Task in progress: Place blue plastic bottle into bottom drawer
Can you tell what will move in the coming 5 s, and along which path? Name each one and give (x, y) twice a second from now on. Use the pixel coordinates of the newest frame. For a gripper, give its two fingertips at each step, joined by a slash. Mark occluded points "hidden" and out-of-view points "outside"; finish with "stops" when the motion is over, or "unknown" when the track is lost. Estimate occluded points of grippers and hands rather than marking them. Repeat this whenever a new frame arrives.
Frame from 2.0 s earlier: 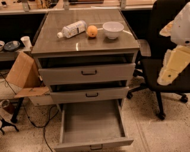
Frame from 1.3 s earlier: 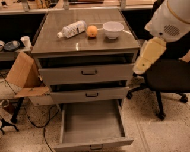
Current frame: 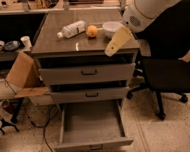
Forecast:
robot gripper with yellow fingers: (108, 54)/(125, 20) (103, 51)/(120, 17) (92, 44)/(110, 14) (78, 36)/(96, 10) (62, 28)/(82, 7) (60, 28)/(80, 9) (54, 28)/(77, 13) (50, 28)/(73, 17) (50, 29)/(74, 18) (49, 30)/(73, 20) (45, 30)/(71, 22)

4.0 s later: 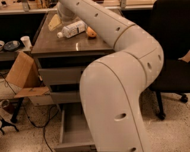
robot gripper with yellow fingers: (50, 29)/(74, 18) (49, 30)/(73, 20) (45, 30)/(71, 22) (42, 31)/(68, 24) (41, 32)/(68, 26) (43, 32)/(70, 26) (46, 32)/(73, 28) (47, 31)/(75, 28) (47, 31)/(75, 28) (46, 31)/(74, 30) (50, 33)/(72, 32)

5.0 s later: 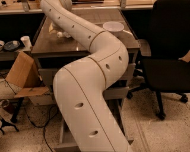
clear plastic bottle with blue and white label: (73, 29) (74, 29) (75, 27) (77, 24) (79, 21) (81, 18) (83, 20) (86, 23) (88, 24) (90, 25) (99, 36)
robot gripper with yellow fingers: (50, 33)/(72, 32) (57, 35)/(68, 34) (63, 34)/(70, 33) (67, 32)/(74, 32) (71, 30)/(79, 30) (76, 30)/(83, 30) (81, 32)/(86, 34) (85, 35)/(90, 38) (88, 37)/(92, 40) (91, 39)/(94, 42) (101, 51)/(104, 53)

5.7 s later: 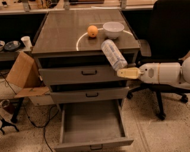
clear plastic bottle with blue and white label: (115, 56) (114, 76) (113, 95) (113, 111) (113, 116) (110, 118) (109, 118) (108, 119) (108, 119) (108, 119) (102, 122)
robot gripper with yellow fingers: (118, 73)/(121, 75) (118, 89)/(121, 91) (117, 105)/(121, 106) (117, 118)/(121, 119) (115, 123)/(120, 123) (111, 124)/(116, 125) (109, 125)/(114, 126) (108, 125)/(113, 127) (107, 125)/(112, 127) (107, 125)/(112, 127) (102, 123)/(113, 125)

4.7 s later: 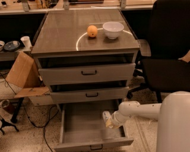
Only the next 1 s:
clear plastic bottle with blue and white label: (108, 119) (99, 123) (91, 128)
robot gripper with yellow fingers: (107, 125)/(112, 127) (100, 121)/(114, 124) (92, 118)/(115, 121)

